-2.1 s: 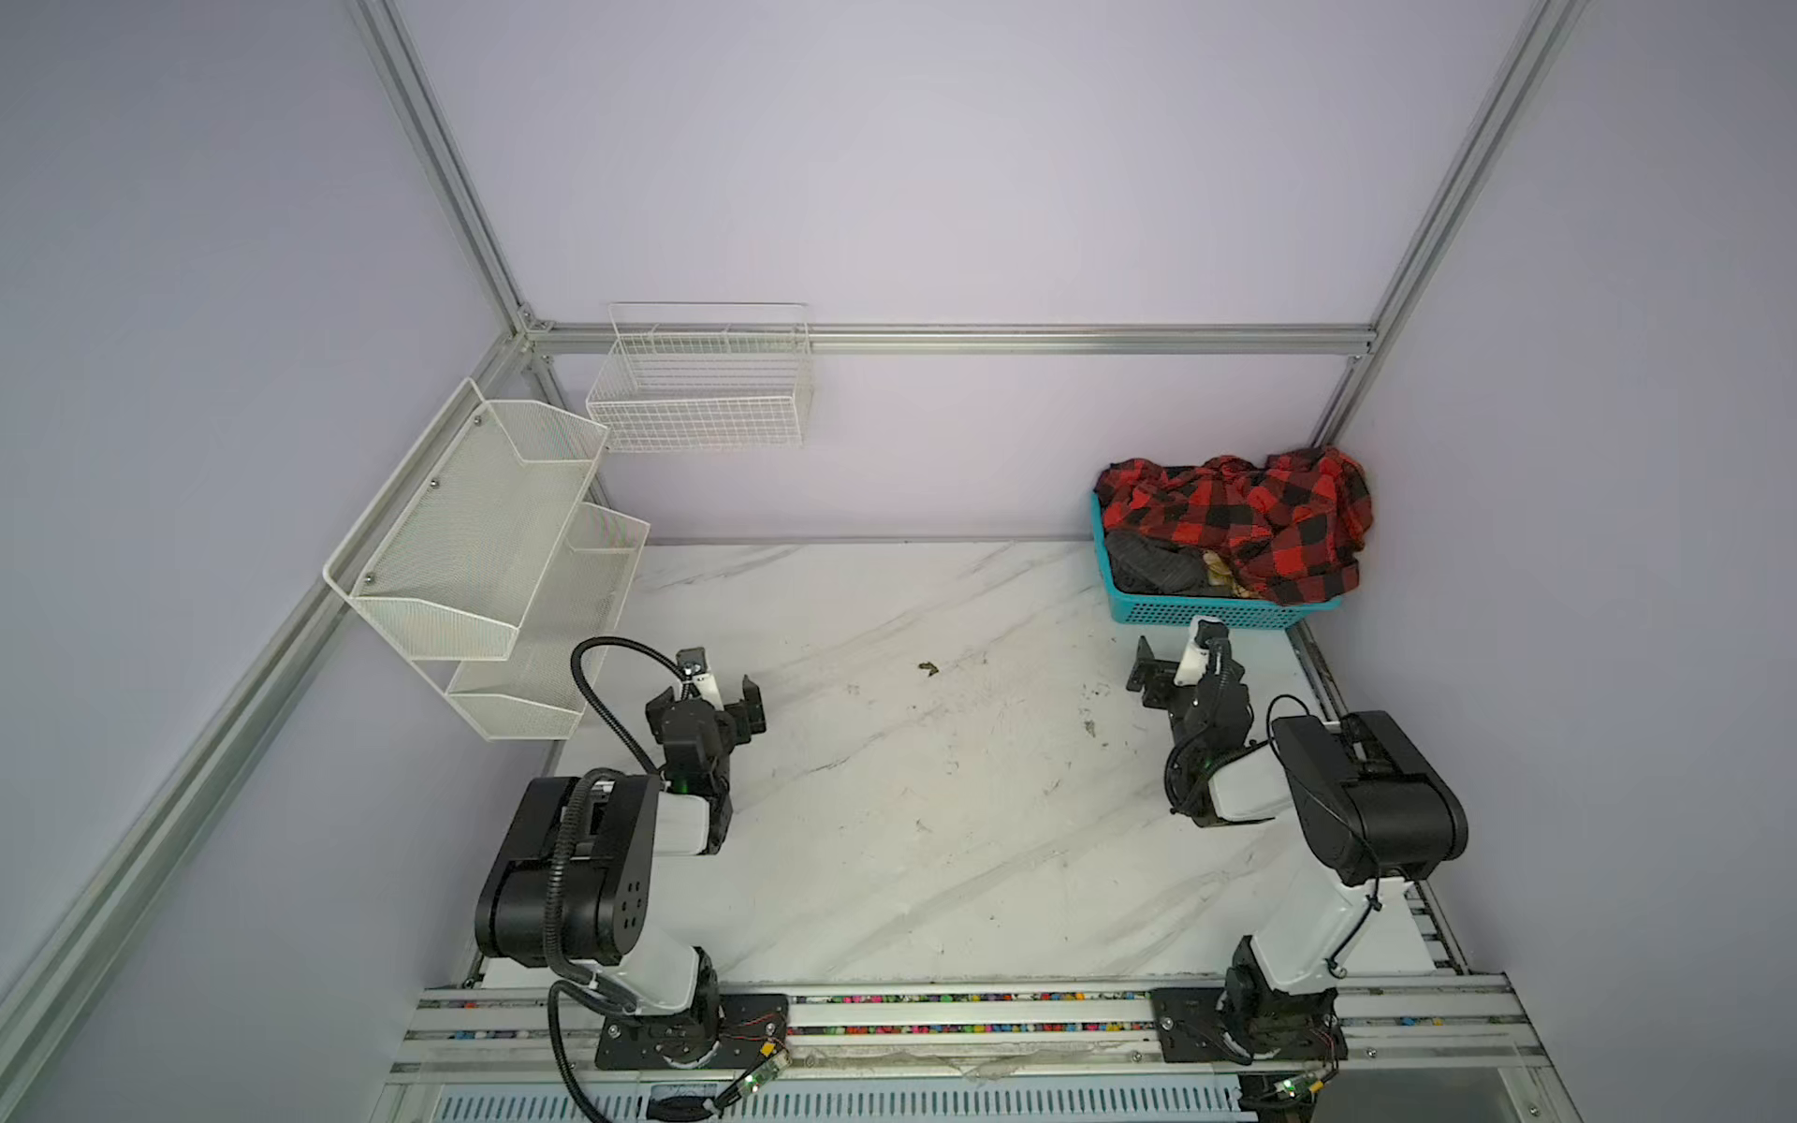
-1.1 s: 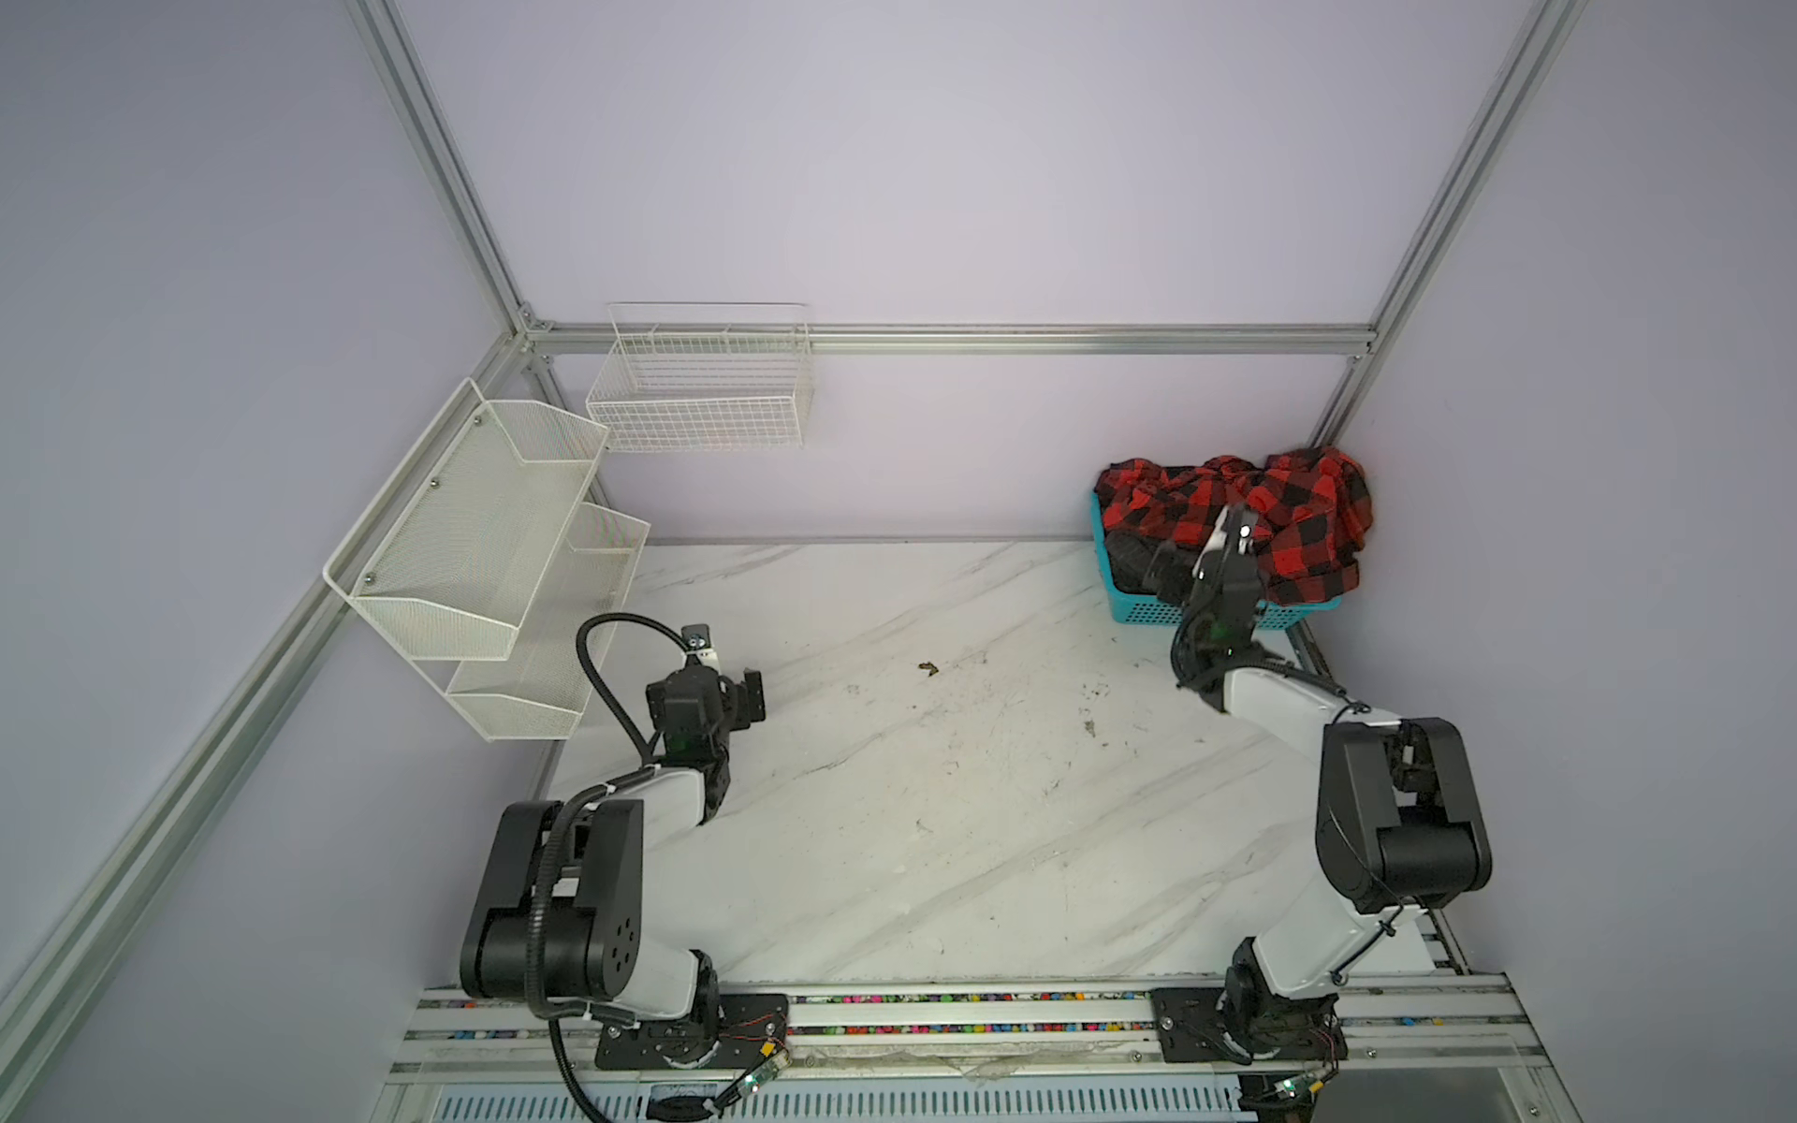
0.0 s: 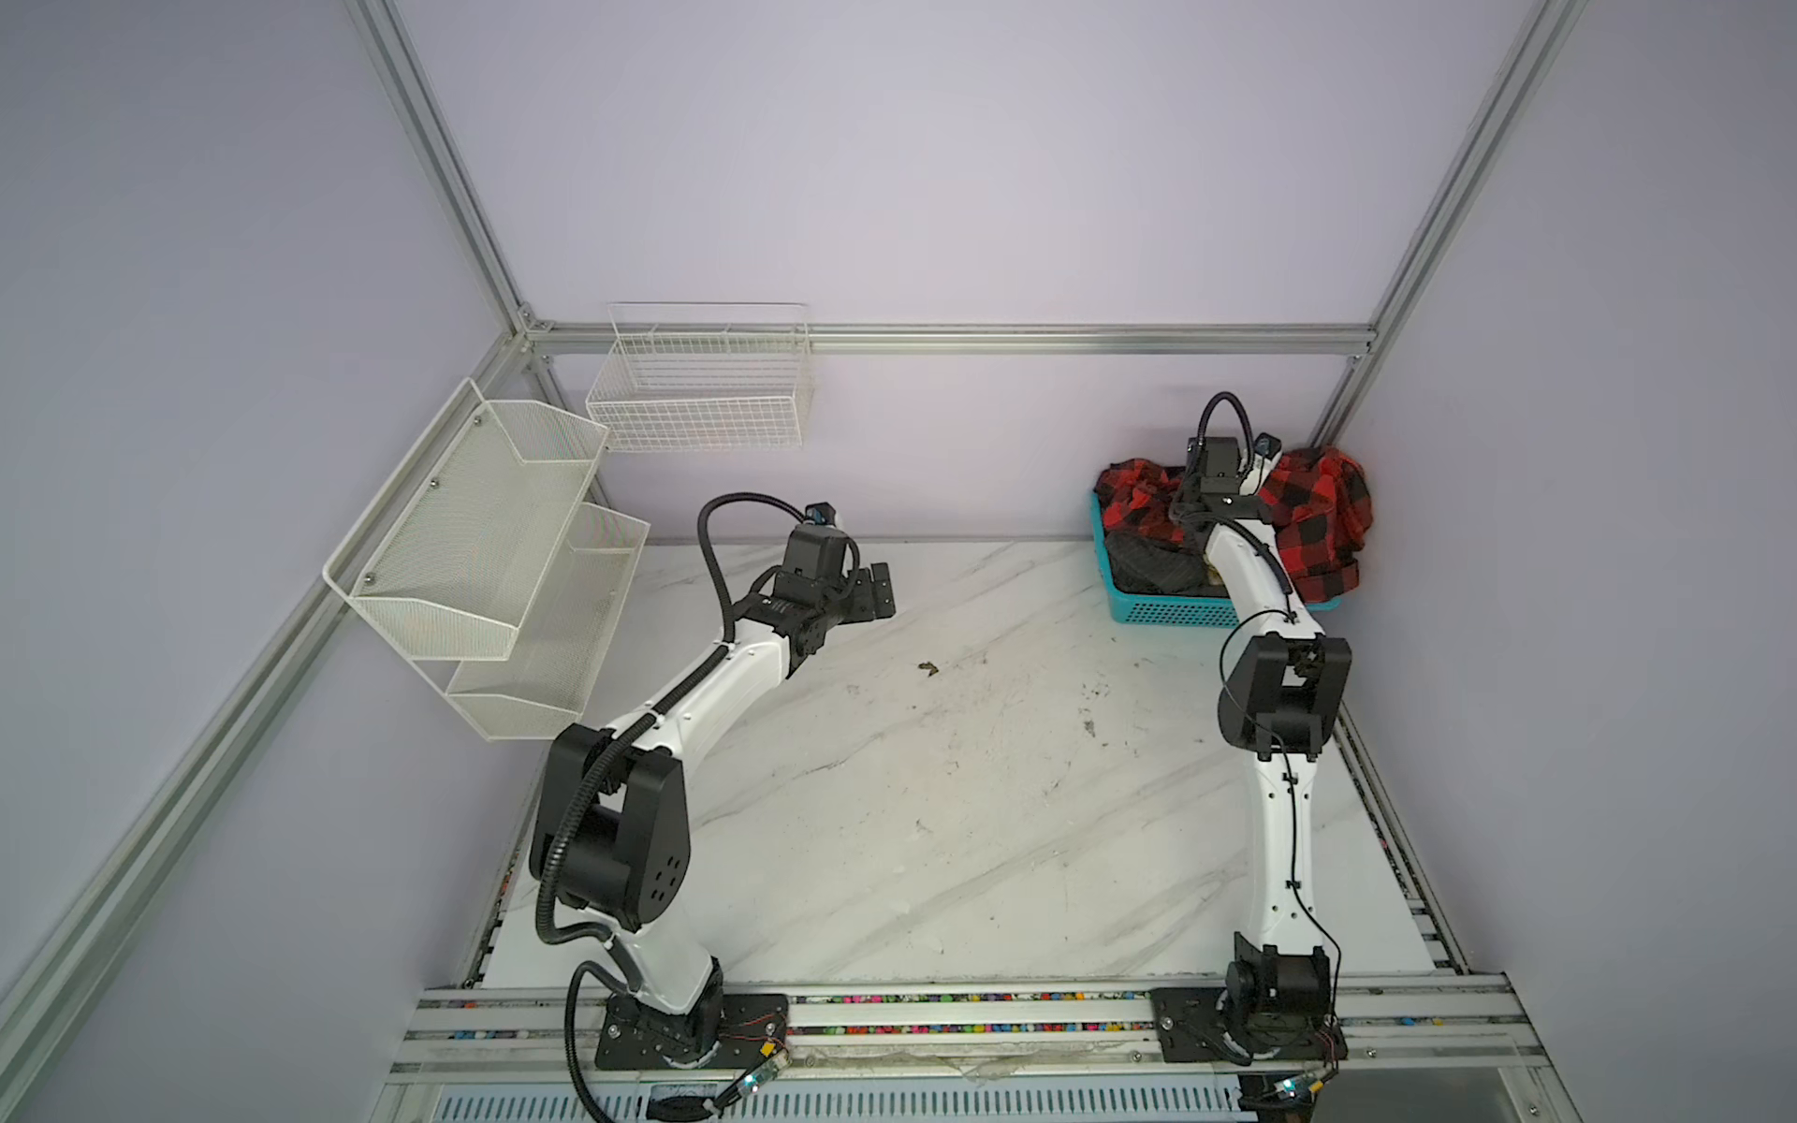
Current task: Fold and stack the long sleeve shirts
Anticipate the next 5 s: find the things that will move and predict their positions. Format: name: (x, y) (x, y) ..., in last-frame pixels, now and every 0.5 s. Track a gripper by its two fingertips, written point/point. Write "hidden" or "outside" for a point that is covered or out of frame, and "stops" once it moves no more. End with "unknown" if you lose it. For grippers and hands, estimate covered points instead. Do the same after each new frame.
red and black plaid shirt: (1249, 517) (1229, 501) (1145, 517) (1050, 603) (874, 748) (884, 719) (894, 719) (948, 719) (1011, 719) stops
robot's left gripper: (825, 588)/(888, 580) (822, 582)/(882, 574) (753, 576)/(812, 552) (657, 709)/(711, 663) (685, 745)/(740, 700) (725, 765)/(785, 721) (696, 809)/(743, 765) (701, 749)/(702, 748) (795, 798)/(855, 764) (853, 833)/(900, 811) (857, 858)/(905, 840)
robot's right gripper: (1228, 500)/(1257, 516) (1237, 477)/(1237, 477) (1005, 394)/(1005, 394) (838, 714)/(838, 714) (802, 740)/(803, 739) (917, 671)/(964, 674) (863, 791)/(893, 774) (1070, 728)/(1102, 730) (1035, 663)/(1098, 675) (1062, 660)/(1121, 681) (1094, 666)/(1146, 688)

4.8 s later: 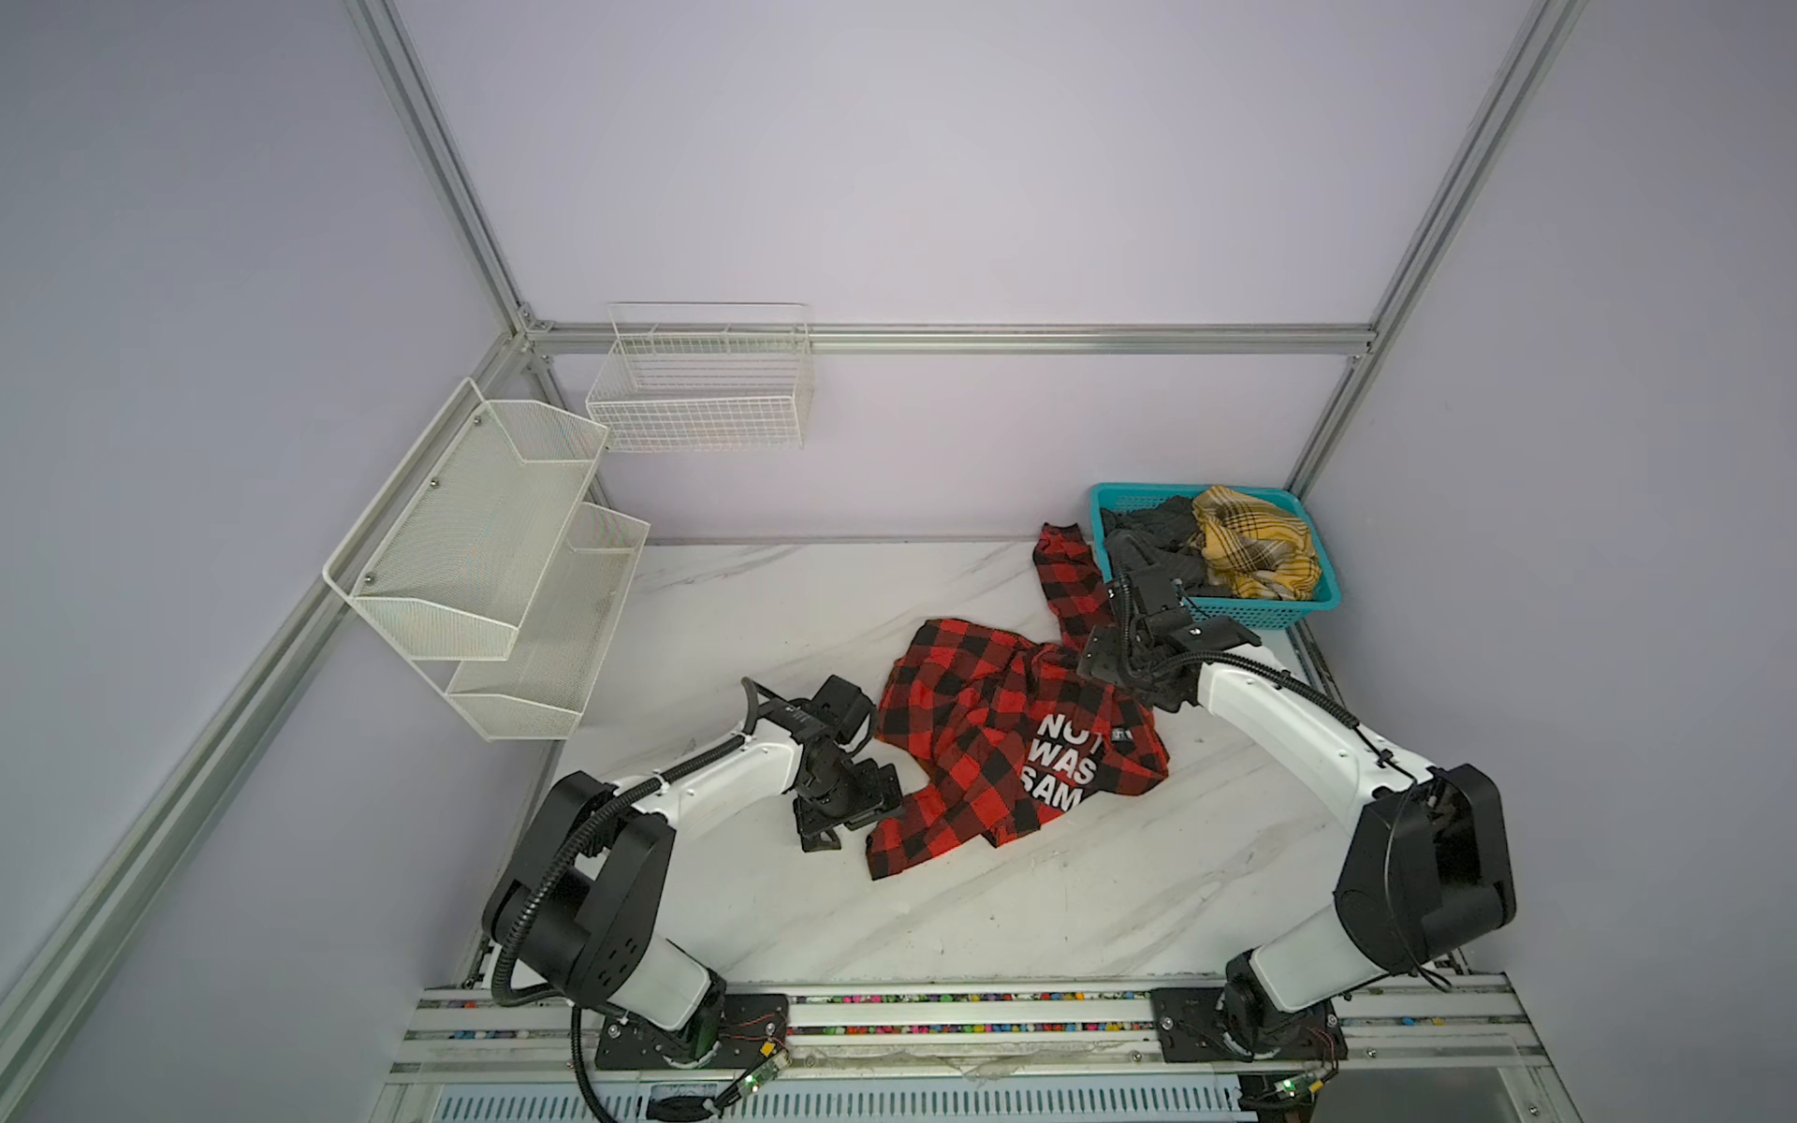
red and black plaid shirt: (1016, 722) (1019, 722) (1019, 705) (1001, 687) (963, 656) (884, 551) (870, 556) (960, 656) (972, 656) stops
robot's left gripper: (845, 845)/(905, 819) (879, 851)/(882, 850) (839, 690)/(840, 689) (828, 631)/(829, 630) (804, 614)/(805, 613) (507, 387)/(507, 386) (612, 534)/(613, 533) (863, 577)/(863, 577) (944, 526)/(972, 507) (791, 626)/(829, 592) (819, 673)/(844, 645)
robot's right gripper: (1092, 660)/(1147, 683) (1090, 666)/(1131, 684) (1084, 654)/(1101, 662) (1090, 663)/(1126, 681) (1072, 673)/(1086, 680) (1020, 404)/(1020, 404) (1031, 627)/(1032, 627) (1090, 739)/(1091, 739) (1117, 722)/(1154, 737) (1062, 702)/(1097, 710) (1045, 712)/(1078, 720)

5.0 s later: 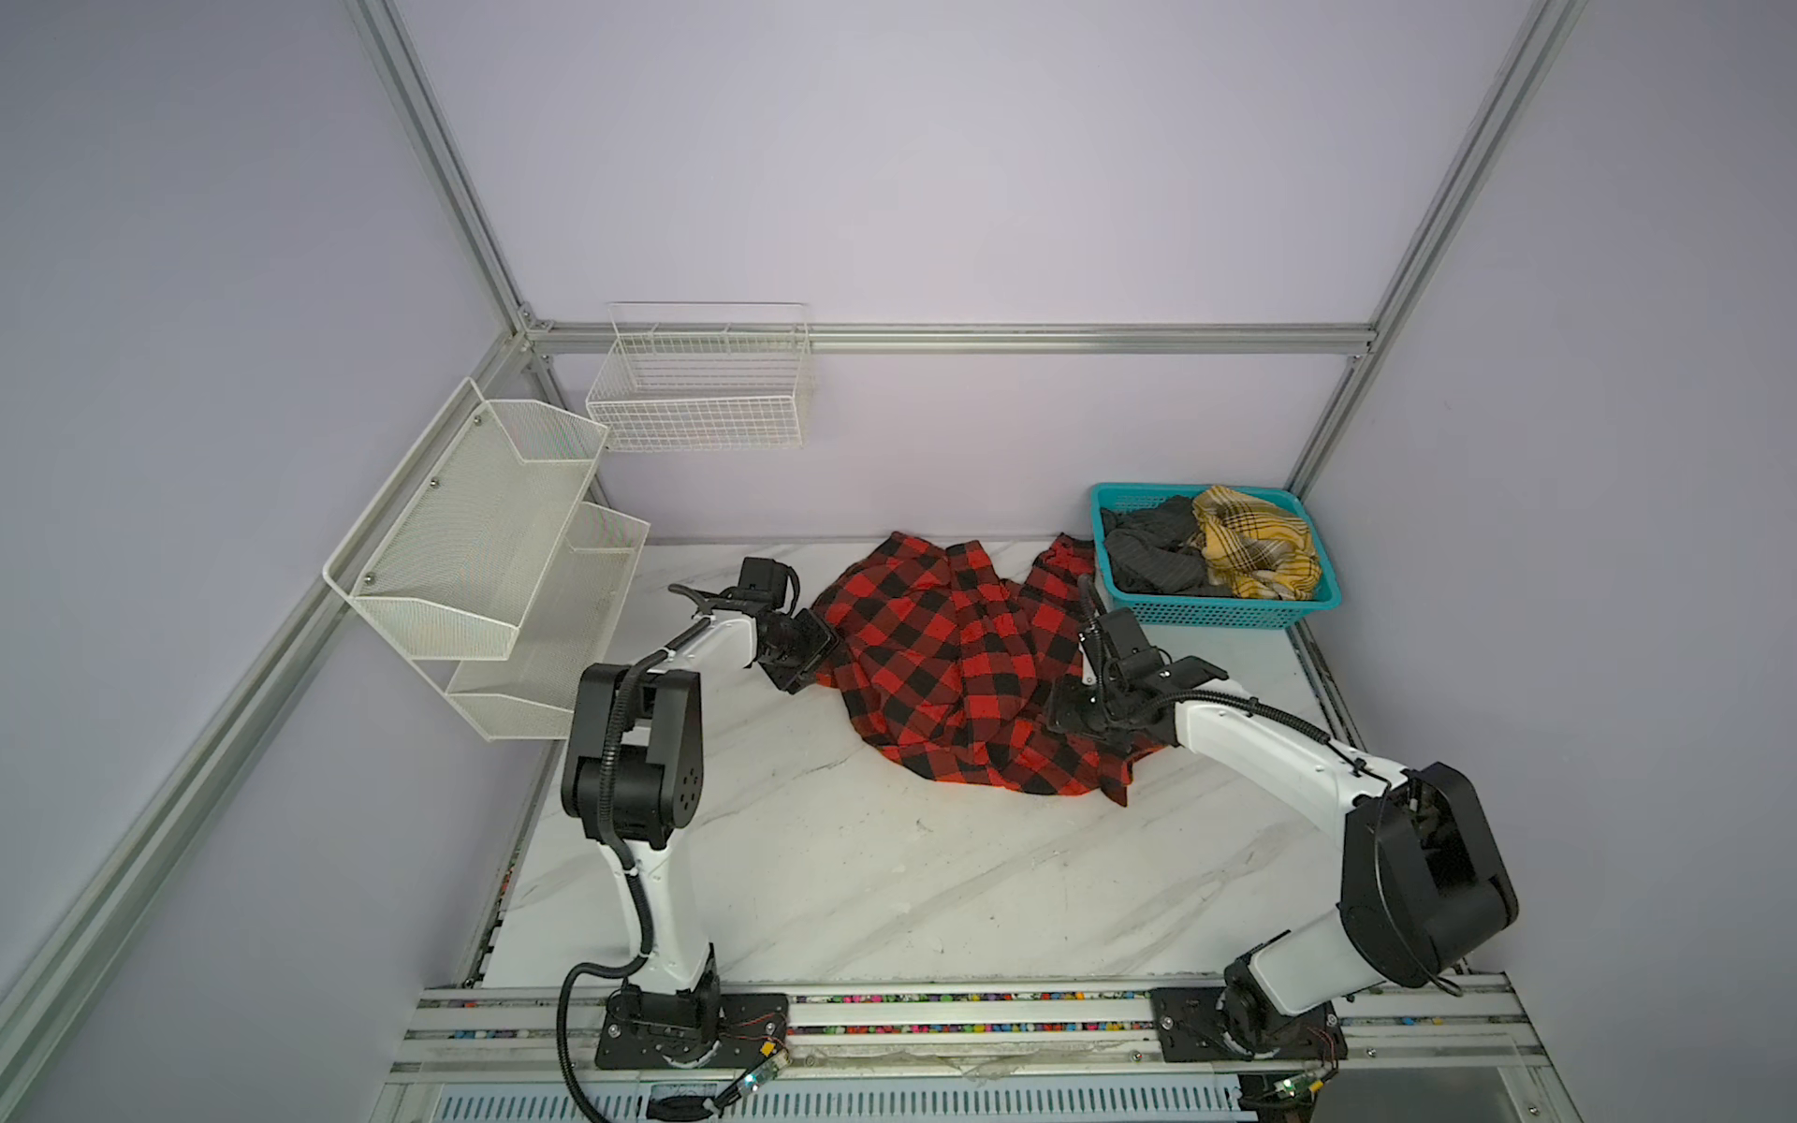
red and black plaid shirt: (974, 665) (974, 665) (974, 665) (949, 629) (879, 623) (904, 738) (903, 737) (902, 736) (893, 721) (882, 702) (882, 702)
robot's left gripper: (819, 673)/(844, 645) (830, 645)/(839, 635) (830, 625)/(831, 624) (735, 614)/(735, 613) (659, 699)/(659, 698) (748, 902)/(759, 879) (719, 759)/(753, 725) (796, 708)/(797, 708) (774, 655)/(776, 653) (784, 704)/(818, 674) (752, 815)/(792, 778)
robot's right gripper: (1045, 712)/(1078, 720) (1071, 719)/(1111, 732) (1098, 754)/(1136, 772) (1076, 631)/(1077, 631) (1090, 597)/(1091, 598) (1108, 765)/(1136, 778) (1102, 697)/(1137, 707) (1042, 734)/(1066, 740) (991, 645)/(1019, 648) (926, 689)/(966, 683) (996, 668)/(1038, 668)

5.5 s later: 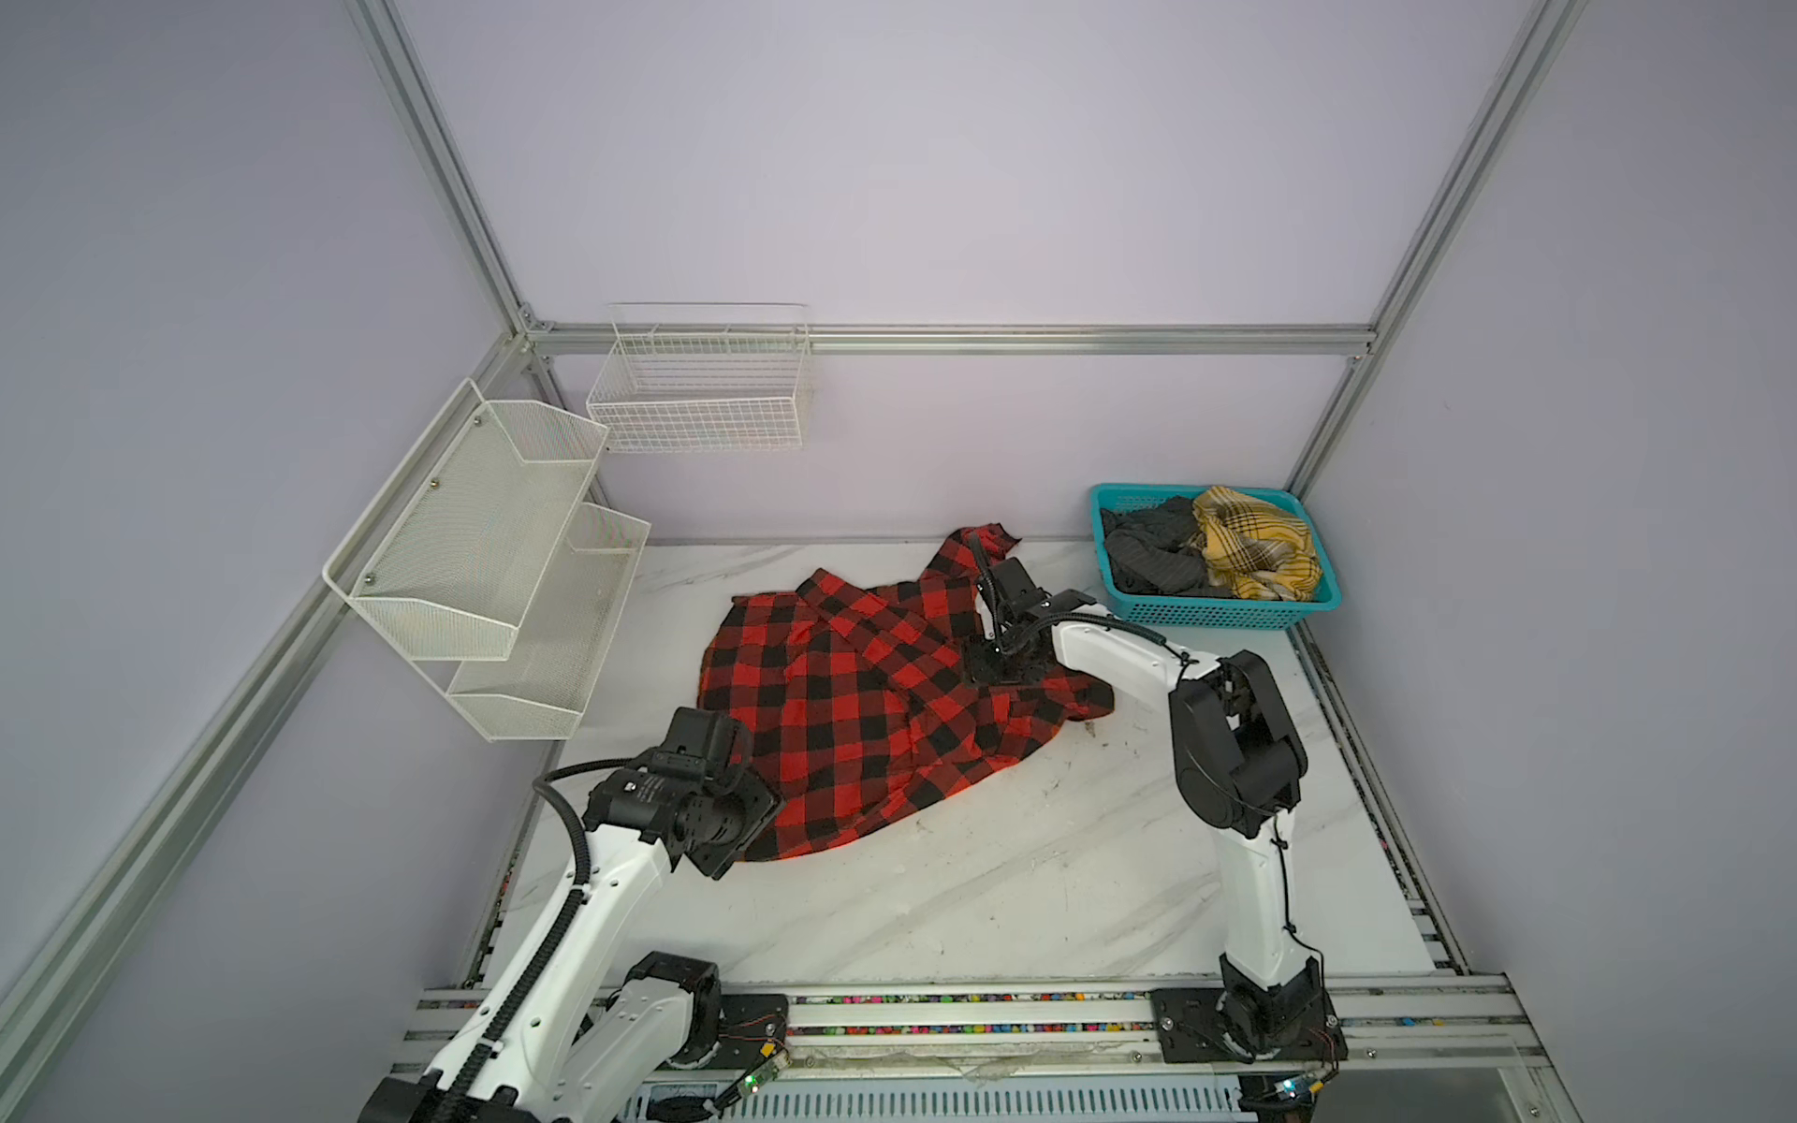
robot's left gripper: (740, 845)/(777, 802) (742, 871)/(775, 825) (772, 802)/(805, 764) (802, 724)/(829, 695) (803, 706)/(829, 676) (792, 700)/(816, 669) (776, 717)/(799, 687) (775, 701)/(801, 668) (714, 856)/(747, 794) (730, 890)/(760, 839) (750, 841)/(752, 838)
robot's right gripper: (961, 675)/(995, 674) (972, 675)/(972, 675) (1057, 775)/(1057, 775) (1095, 852)/(1095, 852) (1029, 740)/(1084, 745) (1066, 752)/(1066, 752) (1103, 759)/(1103, 759) (1128, 714)/(1128, 714) (1141, 771)/(1141, 771) (1122, 769)/(1122, 769) (1127, 746)/(1127, 746)

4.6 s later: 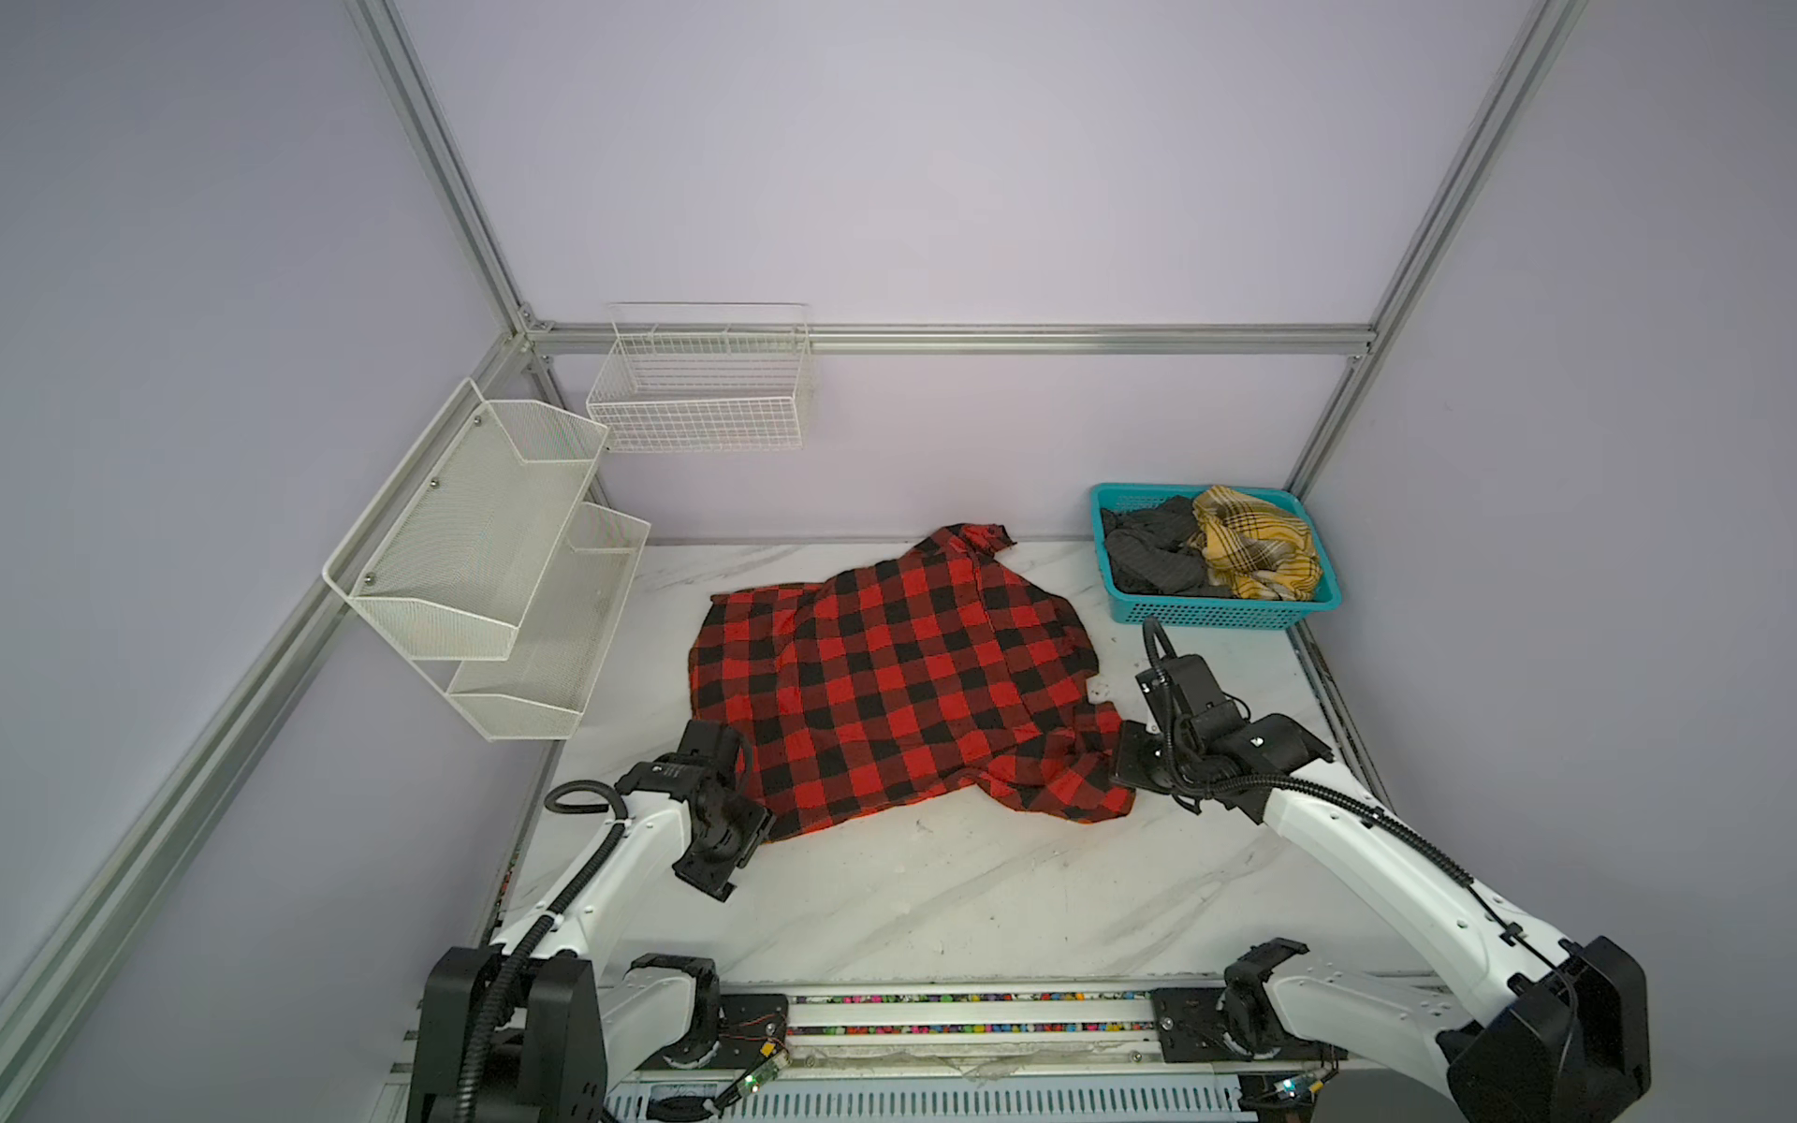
robot's left gripper: (734, 883)/(762, 837) (747, 839)/(748, 838) (737, 879)/(738, 878) (729, 832)/(730, 831) (718, 773)/(718, 772) (717, 763)/(718, 762) (711, 766)/(735, 740) (716, 744)/(741, 715) (740, 795)/(758, 775) stops
robot's right gripper: (1123, 760)/(1123, 760) (1127, 739)/(1127, 739) (1152, 770)/(1152, 770) (1124, 660)/(1124, 660) (1072, 612)/(1072, 612) (1048, 580)/(1048, 580) (1041, 604)/(1041, 604) (1010, 612)/(1010, 612) (1023, 588)/(1062, 592) (1029, 617)/(1030, 618) (867, 712)/(900, 692)

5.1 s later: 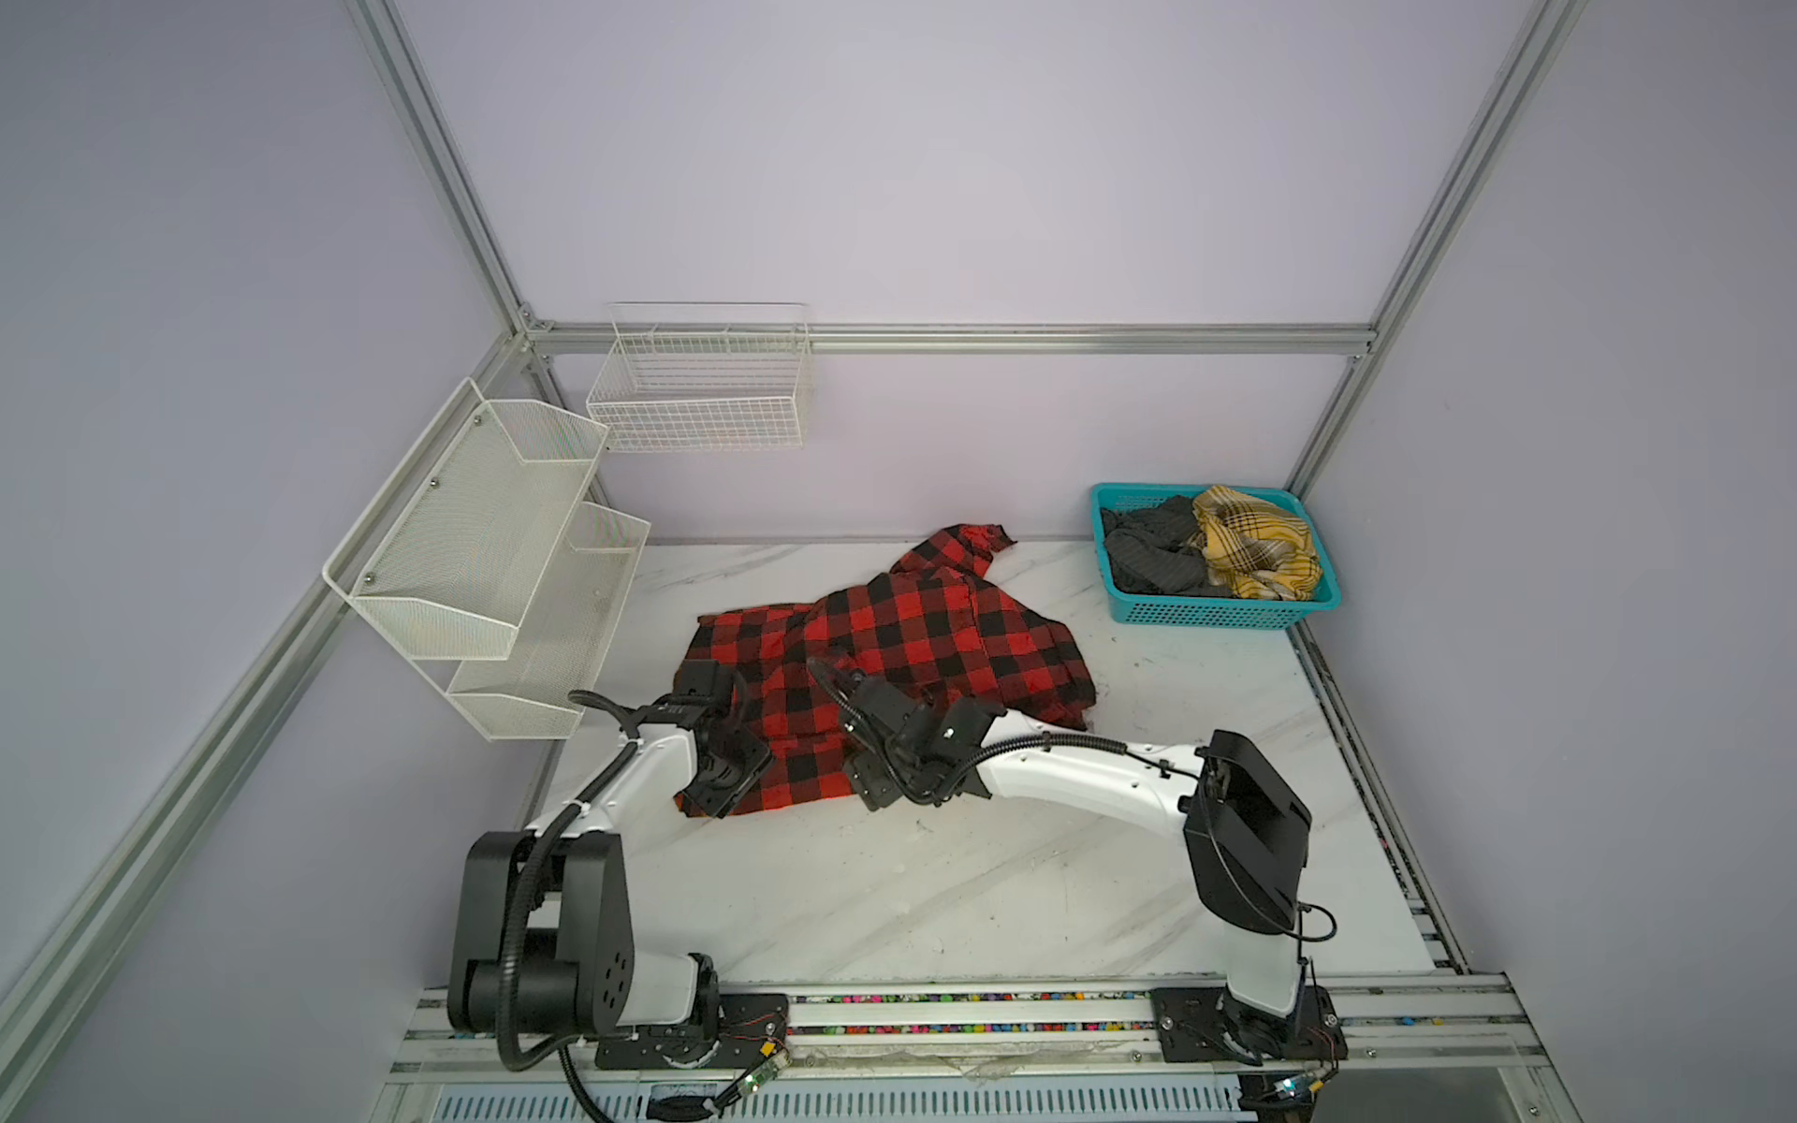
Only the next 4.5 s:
robot's left gripper: (736, 798)/(763, 767) (769, 763)/(808, 727) (795, 684)/(825, 660) (814, 680)/(820, 676) (787, 627)/(788, 626) (740, 779)/(742, 778) (721, 732)/(723, 731) (722, 760)/(723, 760) (727, 745)/(728, 744) (723, 662)/(724, 662)
robot's right gripper: (860, 773)/(905, 742) (954, 676)/(998, 674) (971, 725)/(1004, 725) (1000, 722)/(1045, 733) (1020, 716)/(1040, 724) (1024, 716)/(1024, 716) (1016, 681)/(1016, 681) (1000, 721)/(1025, 739) (986, 723)/(1001, 736) (986, 705)/(986, 705)

